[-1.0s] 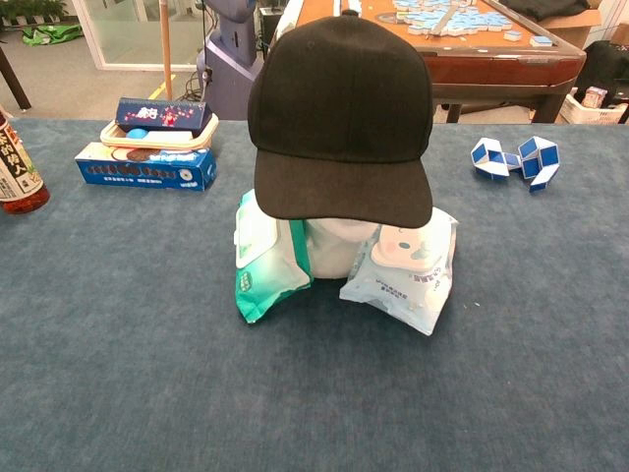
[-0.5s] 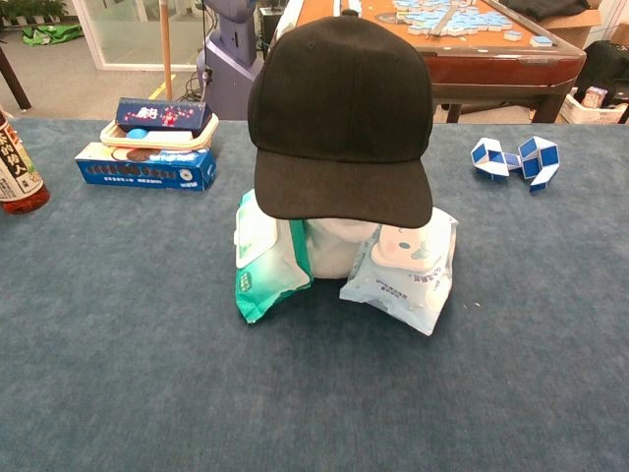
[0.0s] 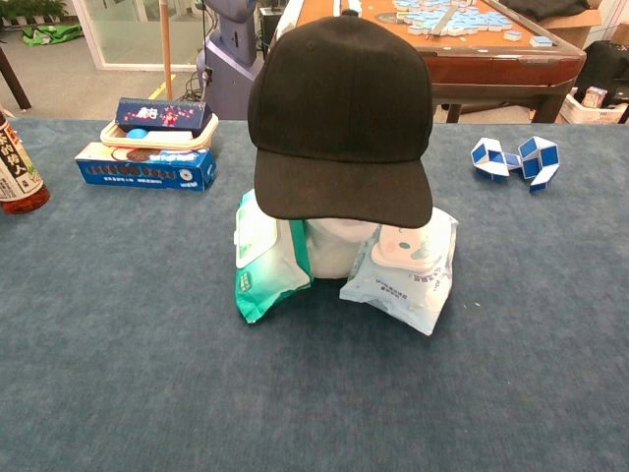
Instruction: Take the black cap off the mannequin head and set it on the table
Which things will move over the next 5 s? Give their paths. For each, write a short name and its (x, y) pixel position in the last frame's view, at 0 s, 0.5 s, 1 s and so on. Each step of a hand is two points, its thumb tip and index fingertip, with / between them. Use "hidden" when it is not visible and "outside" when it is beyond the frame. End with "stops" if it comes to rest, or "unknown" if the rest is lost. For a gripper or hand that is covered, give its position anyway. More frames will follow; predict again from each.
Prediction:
black baseball cap: (341, 120) (341, 120) (341, 120) (341, 119) (339, 115) (337, 102) (339, 88) (342, 81) (345, 76) (352, 66) (363, 50)
five-fingered robot hand: outside (522, 255)/(494, 169) (439, 264)/(412, 183) (389, 252)/(371, 181) (379, 226)/(367, 151) (377, 197)/(374, 131) (366, 157)/(374, 109) (371, 129)/(380, 100) (379, 109)/(387, 91) (393, 72)/(401, 56) (413, 17)/(422, 3)

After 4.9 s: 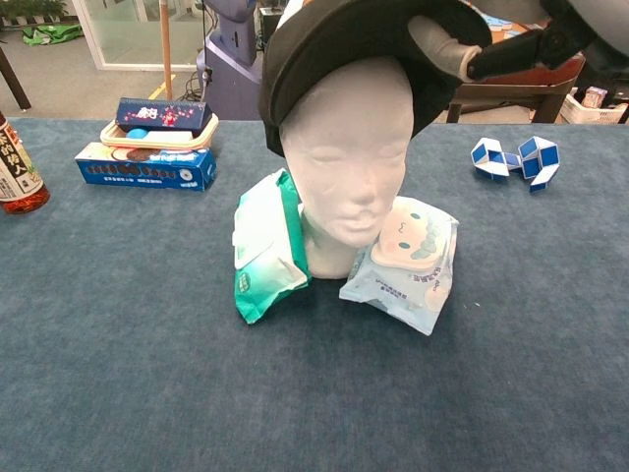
black baseball cap: (362, 53) (367, 39) (366, 22) (367, 0) (402, 0) (479, 5) (553, 40) (583, 109) (572, 165) (585, 256) (585, 258)
five-fingered robot hand: (411, 21)/(420, 4) (421, 0)/(432, 0) outside outside outside outside outside outside outside (627, 265)/(626, 194) outside

